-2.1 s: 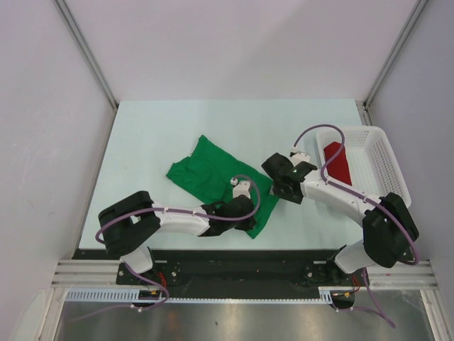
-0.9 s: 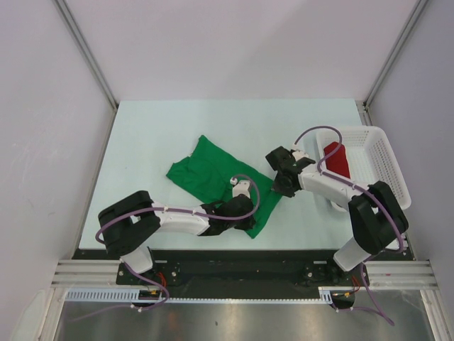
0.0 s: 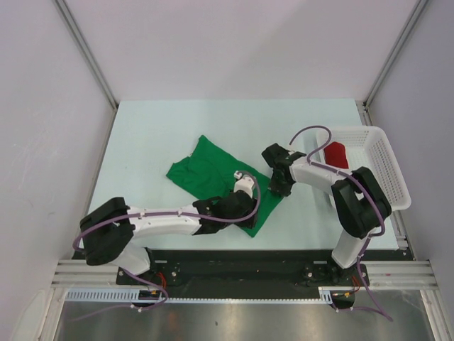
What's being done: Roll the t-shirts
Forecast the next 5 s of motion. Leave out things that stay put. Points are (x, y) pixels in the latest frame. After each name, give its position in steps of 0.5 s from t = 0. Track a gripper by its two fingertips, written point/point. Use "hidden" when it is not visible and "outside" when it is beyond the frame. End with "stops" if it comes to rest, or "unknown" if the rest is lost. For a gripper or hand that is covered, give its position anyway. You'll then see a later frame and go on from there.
robot's left gripper: (245, 213)/(258, 217) (259, 213)/(270, 221) (260, 211)/(269, 217) (261, 213)/(261, 214) (255, 216)/(255, 216) (250, 214)/(251, 214) (248, 213)/(248, 213) (234, 210)/(245, 210) (237, 206)/(248, 210) (238, 210)/(242, 212) (249, 216)/(249, 216)
robot's right gripper: (275, 192)/(280, 194) (275, 192)/(281, 194) (274, 192)/(281, 194) (269, 180)/(288, 188) (277, 185)/(292, 193) (270, 194)/(277, 198) (265, 197)/(268, 198) (260, 194)/(264, 196) (257, 192)/(260, 194) (256, 191)/(260, 193) (262, 181)/(274, 187)

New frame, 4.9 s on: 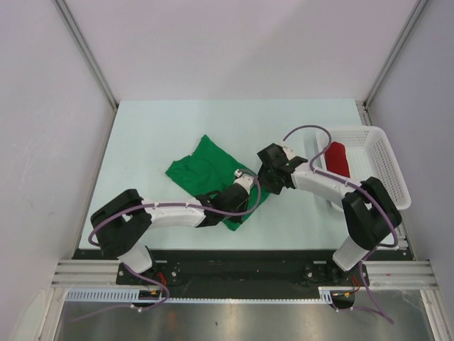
green t-shirt: (219, 182) (228, 192) (227, 191) (226, 191) (225, 191) (225, 190) stops
robot's left gripper: (243, 213)/(243, 213) (259, 225)/(259, 225) (254, 222)/(254, 222) (249, 220)/(249, 220) (247, 219)/(247, 219) (235, 214)/(243, 215) (245, 205)/(259, 211) (248, 211)/(252, 213) (250, 209)/(251, 210) (245, 208)/(245, 208) (243, 209)/(244, 209)
robot's right gripper: (257, 185)/(267, 189) (274, 186)/(286, 192) (272, 201)/(283, 206) (269, 198)/(276, 202) (265, 194)/(271, 197) (262, 192)/(266, 195) (261, 192)/(266, 195) (259, 191)/(267, 196) (261, 178)/(279, 187) (267, 183)/(275, 186) (255, 190)/(262, 192)

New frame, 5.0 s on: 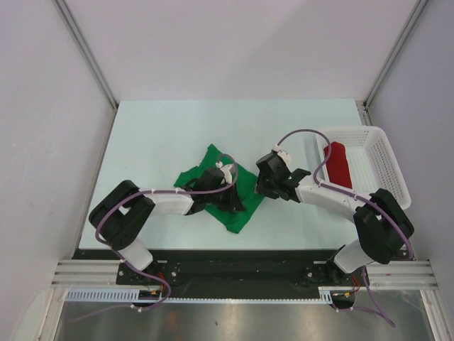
green t-shirt: (222, 188) (222, 188) (226, 194) (231, 200) (231, 199) (229, 198) (228, 197) stops
robot's left gripper: (243, 209)/(244, 209) (244, 210)/(245, 210) (251, 216)/(251, 216) (256, 224)/(257, 224) (250, 223)/(256, 223) (237, 209)/(246, 210) (238, 218)/(249, 223) (241, 221)/(241, 221) stops
robot's right gripper: (255, 190)/(262, 192) (256, 194)/(264, 196) (262, 195)/(271, 198) (268, 204)/(275, 206) (269, 204)/(269, 204) (263, 200)/(263, 200) (258, 198)/(259, 198) (255, 196)/(260, 198) (256, 183)/(265, 187) (262, 190)/(265, 192) (257, 201)/(261, 202)

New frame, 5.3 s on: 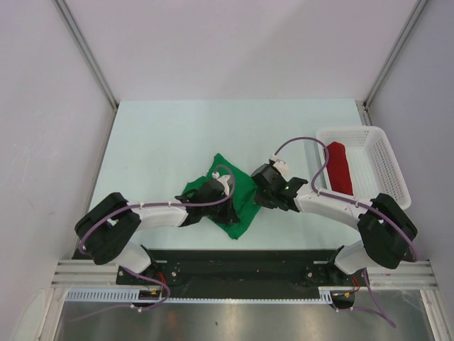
green t-shirt: (226, 195) (225, 195) (224, 194) (223, 192) (223, 192) (223, 191) (221, 191) (221, 191) (220, 191) (218, 190) (216, 188)
robot's left gripper: (238, 220)/(238, 220) (238, 220)/(238, 220) (226, 213)/(237, 214) (222, 209)/(234, 211) (225, 210)/(231, 211) (225, 210)/(227, 210) (224, 209)/(226, 209) (224, 209)/(226, 209) (224, 208)/(226, 209) (215, 204)/(224, 205) (212, 201)/(224, 203)
robot's right gripper: (255, 200)/(259, 201) (256, 200)/(256, 200) (249, 195)/(249, 195) (243, 190)/(243, 190) (242, 190)/(242, 190) (242, 182)/(249, 184) (247, 188)/(253, 190) (243, 190)/(247, 191) (242, 189)/(242, 189) (235, 185)/(235, 185) (230, 182)/(230, 182)

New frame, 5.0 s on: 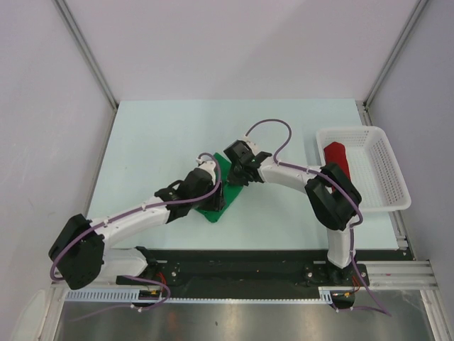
green t-shirt: (216, 188) (216, 187) (220, 190) (229, 197) (234, 201) (234, 201) (233, 201) (232, 201) (230, 198) stops
robot's left gripper: (212, 201)/(224, 203) (214, 201)/(216, 202) (226, 205)/(226, 205) (241, 220)/(241, 220) (239, 220)/(239, 220) (238, 219)/(238, 219) (237, 219)/(238, 219) (232, 218)/(238, 218) (220, 207)/(231, 208) (227, 208)/(238, 213) (225, 210)/(236, 215)
robot's right gripper: (230, 182)/(230, 182) (227, 182)/(227, 182) (231, 183)/(231, 183) (249, 195)/(250, 195) (254, 183)/(261, 185) (260, 198)/(264, 200) (256, 199)/(257, 199) (250, 195)/(250, 195) (242, 191)/(244, 191) (240, 190)/(242, 191) (238, 189)/(243, 190)

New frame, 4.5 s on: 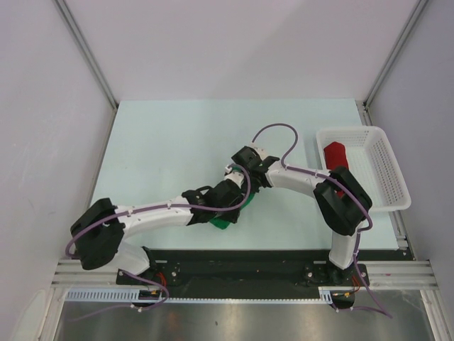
green t-shirt: (230, 198) (230, 198) (233, 197) (236, 201) (239, 206) stops
robot's left gripper: (227, 209)/(238, 214) (226, 210)/(235, 214) (233, 214)/(233, 214) (245, 224)/(245, 224) (241, 222)/(241, 222) (240, 221)/(240, 221) (229, 219)/(238, 219) (223, 208)/(235, 209) (227, 206)/(234, 207) (230, 207)/(233, 207) (235, 209)/(236, 209)
robot's right gripper: (240, 190)/(242, 191) (237, 188)/(243, 190) (255, 169)/(263, 173) (274, 183)/(281, 187) (267, 198)/(273, 201) (260, 198)/(264, 199) (250, 192)/(255, 193) (249, 191)/(253, 192) (246, 190)/(254, 192) (252, 181)/(261, 184) (259, 192)/(268, 194)

